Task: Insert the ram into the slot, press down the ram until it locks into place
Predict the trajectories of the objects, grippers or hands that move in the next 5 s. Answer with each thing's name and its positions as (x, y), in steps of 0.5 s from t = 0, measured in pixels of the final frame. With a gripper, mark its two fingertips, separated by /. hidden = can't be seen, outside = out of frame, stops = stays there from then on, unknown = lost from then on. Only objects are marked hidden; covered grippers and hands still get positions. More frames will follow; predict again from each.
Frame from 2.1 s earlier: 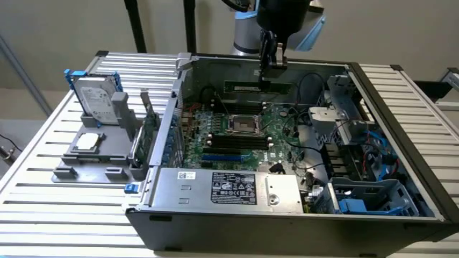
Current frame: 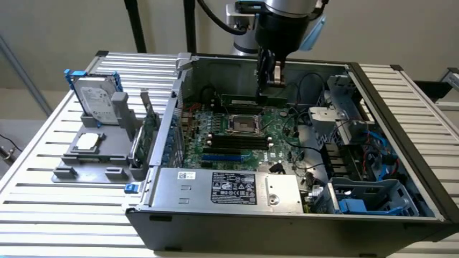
green RAM stick: (254, 101) (251, 108) (247, 113) (244, 116) (243, 118) (243, 120) (242, 120) (241, 123) (240, 126) (240, 128) (240, 131)
gripper: (261, 94)/(261, 95) (260, 102)/(260, 103) (253, 105)/(253, 106) (251, 108)/(251, 109) (250, 111)/(250, 111) (249, 112)/(249, 113) (248, 113)/(248, 114) (248, 116)/(248, 117) (247, 119)/(247, 119) (246, 121)/(246, 122) (246, 124)/(246, 125)

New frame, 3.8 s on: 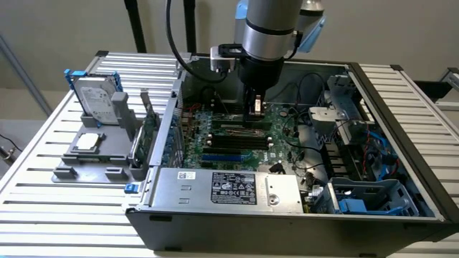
green RAM stick: (240, 125) (240, 127) (240, 130) (240, 132) (240, 135) stops
gripper: (247, 117)/(247, 118) (247, 120)/(247, 121) (246, 123)/(246, 124) (246, 126)/(246, 127) (246, 128)/(246, 129) stops

